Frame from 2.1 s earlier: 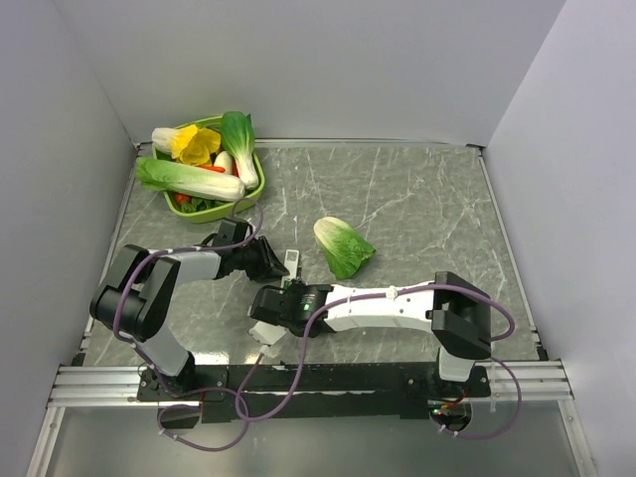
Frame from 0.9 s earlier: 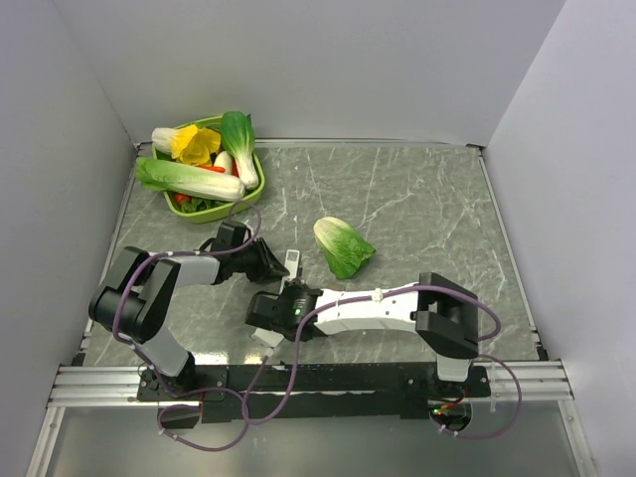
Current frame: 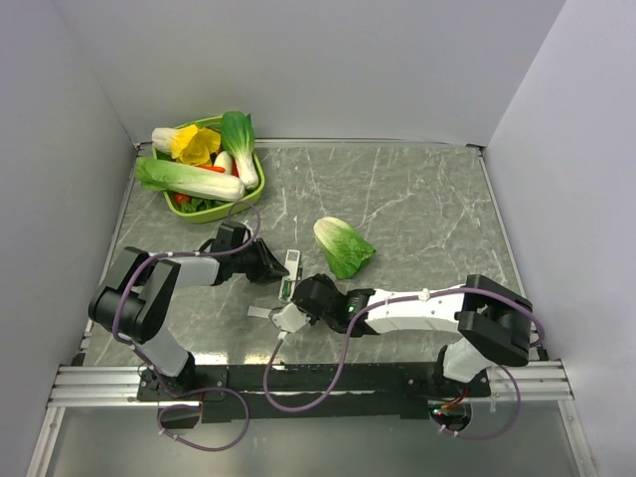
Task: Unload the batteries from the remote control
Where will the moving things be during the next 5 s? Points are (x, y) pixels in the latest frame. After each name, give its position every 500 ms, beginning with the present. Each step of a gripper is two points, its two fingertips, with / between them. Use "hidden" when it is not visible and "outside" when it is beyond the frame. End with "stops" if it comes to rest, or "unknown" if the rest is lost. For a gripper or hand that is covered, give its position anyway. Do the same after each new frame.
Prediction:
green battery: (284, 289) (276, 342) (280, 357) stops

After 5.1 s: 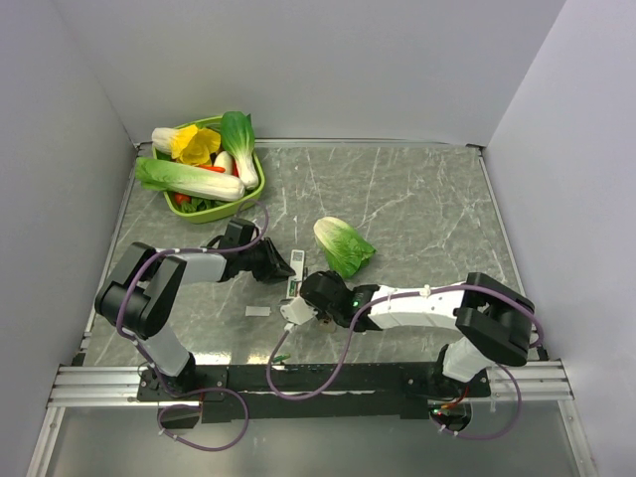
green battery: (294, 288) (294, 288) (293, 288) (297, 286) (310, 279) (317, 284) hidden (319, 286) stops
robot's left gripper: (291, 277)/(294, 274) (291, 277)/(295, 274) (291, 277)/(295, 274) (291, 276)/(295, 273) (293, 276)/(297, 273) (293, 276)/(297, 273) (290, 268)/(301, 261) (273, 254)/(299, 241) (251, 259)/(279, 249) (245, 262)/(273, 251) (246, 262)/(274, 250)
robot's right gripper: (327, 277)/(325, 274) (325, 278)/(324, 276) (326, 278)/(325, 275) (327, 277)/(326, 275) (320, 289)/(319, 286) (319, 285)/(318, 282) (329, 274)/(330, 270) (375, 248)/(379, 246) (390, 272)/(393, 272) (389, 291)/(392, 292) (390, 295)/(394, 297)

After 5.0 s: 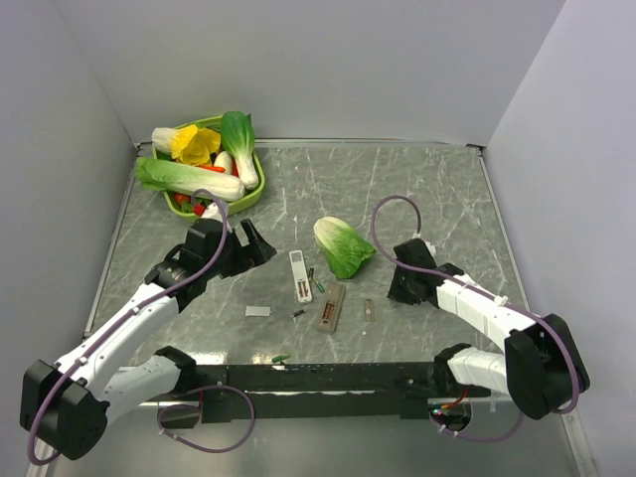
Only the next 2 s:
robot's left gripper: (246, 262)/(274, 250) (247, 262)/(274, 250) (258, 253)/(282, 246) (254, 247)/(275, 254) (252, 247)/(273, 257)
robot's right gripper: (390, 295)/(394, 297) (390, 297)/(402, 302) (390, 269)/(423, 276) (399, 266)/(430, 266) (401, 267)/(433, 266)

